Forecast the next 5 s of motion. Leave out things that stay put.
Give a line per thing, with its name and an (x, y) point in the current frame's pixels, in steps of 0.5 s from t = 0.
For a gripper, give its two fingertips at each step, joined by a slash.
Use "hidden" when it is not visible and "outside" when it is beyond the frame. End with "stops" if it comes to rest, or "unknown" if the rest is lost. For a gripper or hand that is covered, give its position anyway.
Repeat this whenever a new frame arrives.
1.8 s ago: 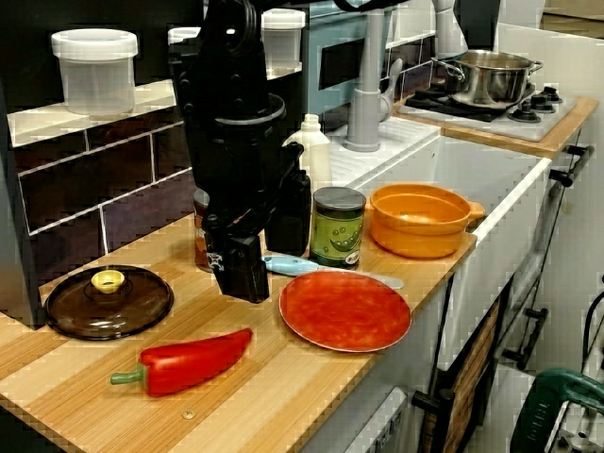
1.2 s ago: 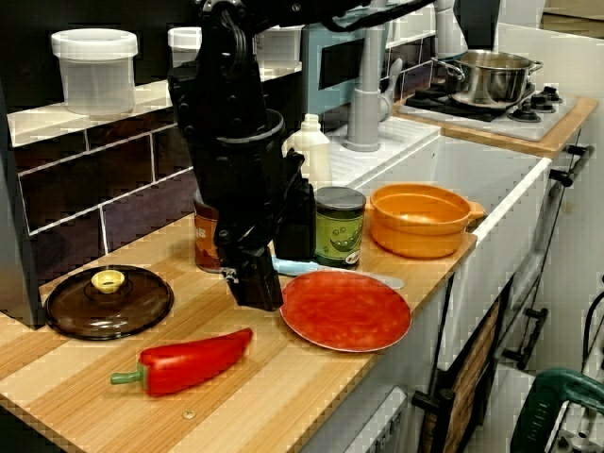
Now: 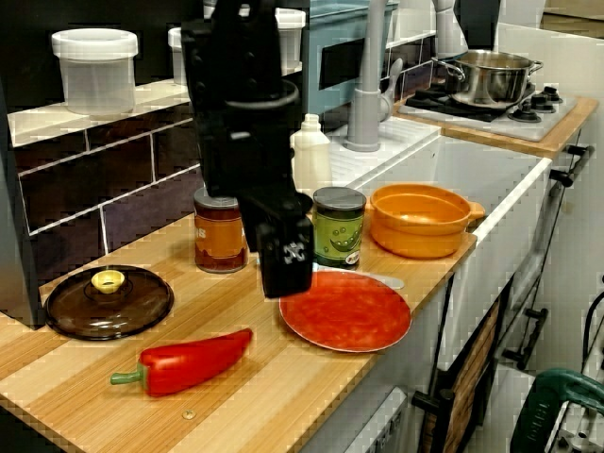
red chili pepper: (187, 363) (187, 363) (187, 363) (187, 363) (187, 363) (187, 363) (187, 363) (187, 363) (185, 361) (181, 355) (177, 349)
black robot gripper: (288, 293)/(263, 250) (264, 300)/(238, 255) (240, 306)/(213, 260) (224, 319)/(196, 271) (214, 337)/(186, 287) (216, 353)/(188, 302) (226, 369)/(200, 318) (224, 378)/(197, 327) (211, 380)/(186, 332) (195, 380)/(175, 339) (179, 381)/(165, 347)

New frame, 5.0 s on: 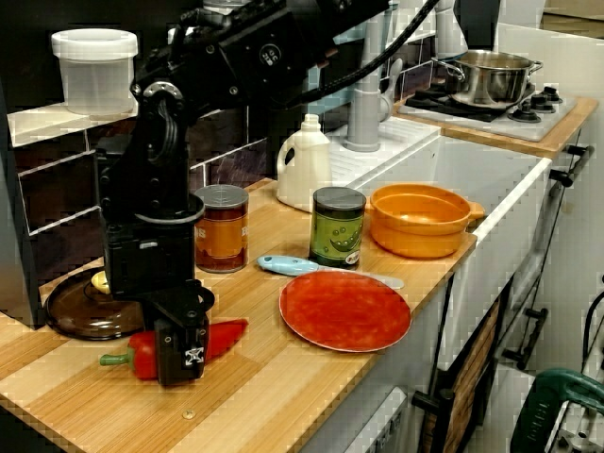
red chili pepper: (177, 349) (218, 309) (259, 269) (311, 258) (370, 267) (362, 281) (354, 295) (347, 307) stops
black robot gripper: (179, 381)/(165, 347) (217, 340)/(206, 310) (254, 299)/(248, 272) (305, 288)/(300, 261) (364, 295)/(361, 267) (348, 305)/(344, 276) (332, 315)/(327, 285) (314, 319)/(311, 287) (287, 299)/(299, 262) (262, 282)/(287, 242) (244, 278)/(277, 238)

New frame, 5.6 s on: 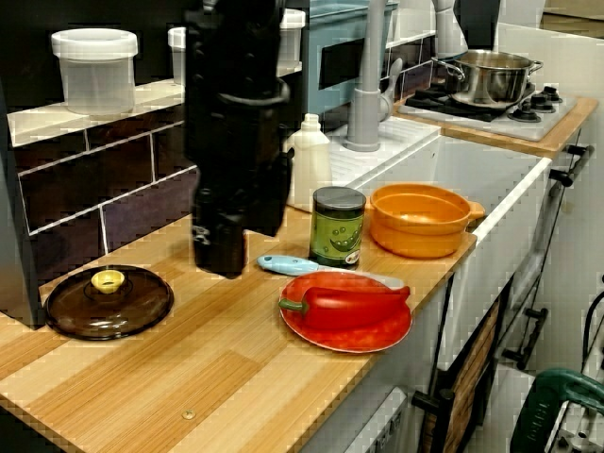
orange-labelled can: (221, 228) (221, 228) (221, 228) (221, 228) (221, 228) (221, 228) (227, 226) (233, 224) hidden hidden hidden
black robot gripper: (222, 274)/(264, 233) (213, 261)/(255, 225) (198, 264)/(239, 229) (172, 289)/(211, 251) (167, 289)/(203, 250) (167, 283)/(200, 245) (183, 286)/(211, 247) (204, 291)/(229, 252) (235, 295)/(258, 257) (245, 301)/(268, 262) (234, 294)/(260, 254)

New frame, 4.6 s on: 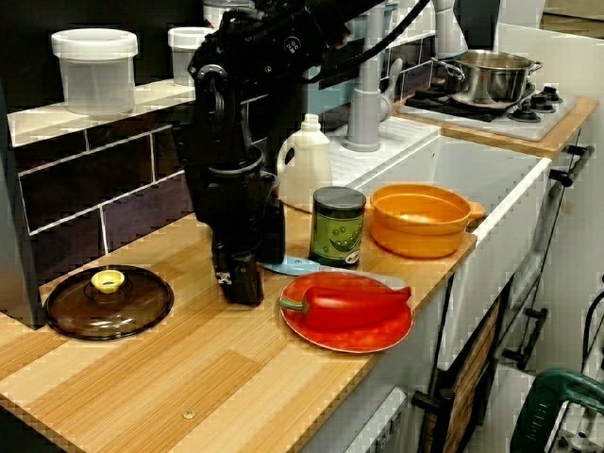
black robot gripper: (244, 302)/(268, 262) (231, 291)/(258, 252) (218, 281)/(248, 242) (211, 263)/(241, 231) (212, 253)/(236, 233) (218, 260)/(231, 253) (224, 260)/(235, 256) (231, 259)/(243, 255) (247, 254)/(258, 249) (264, 243)/(275, 238) (281, 232)/(293, 227)

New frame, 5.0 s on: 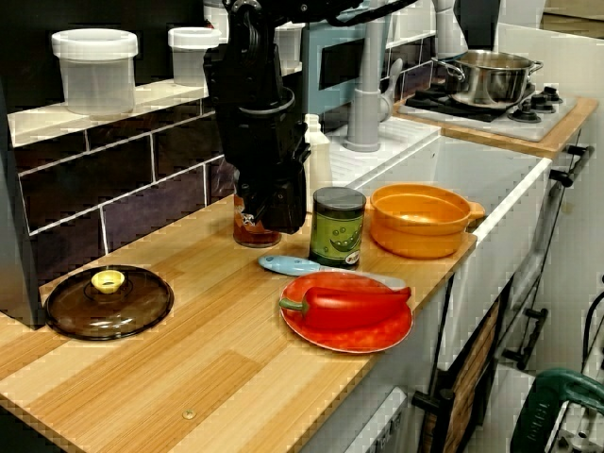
green-labelled can: (337, 228) (337, 228) (337, 228) (337, 228) (337, 227) (336, 223) (335, 219) (332, 215) (328, 210) stops
black robot gripper: (281, 232)/(293, 227) (294, 241)/(306, 236) (307, 249)/(319, 245) (324, 258)/(335, 252) (343, 266)/(354, 260) (343, 262)/(354, 256) (343, 258)/(355, 253) (345, 255)/(356, 250) (347, 252)/(358, 247) (347, 261)/(360, 245) (346, 269)/(362, 242)

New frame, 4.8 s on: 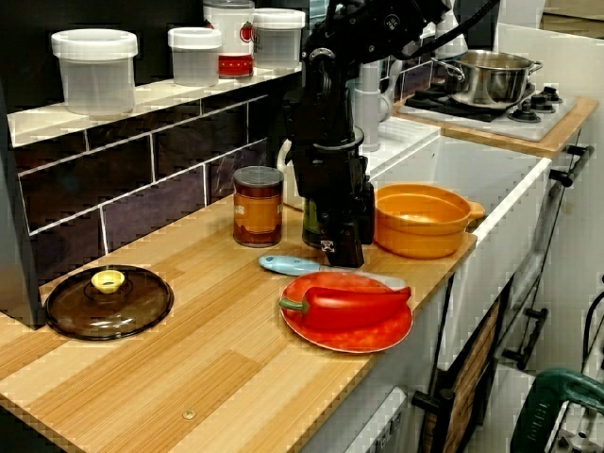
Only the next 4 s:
black robot gripper: (347, 267)/(361, 243) (344, 271)/(364, 240) (347, 256)/(369, 222) (351, 237)/(375, 201) (360, 252)/(383, 211) (369, 272)/(389, 228) (375, 280)/(393, 238) (381, 288)/(396, 248) (384, 294)/(397, 253)

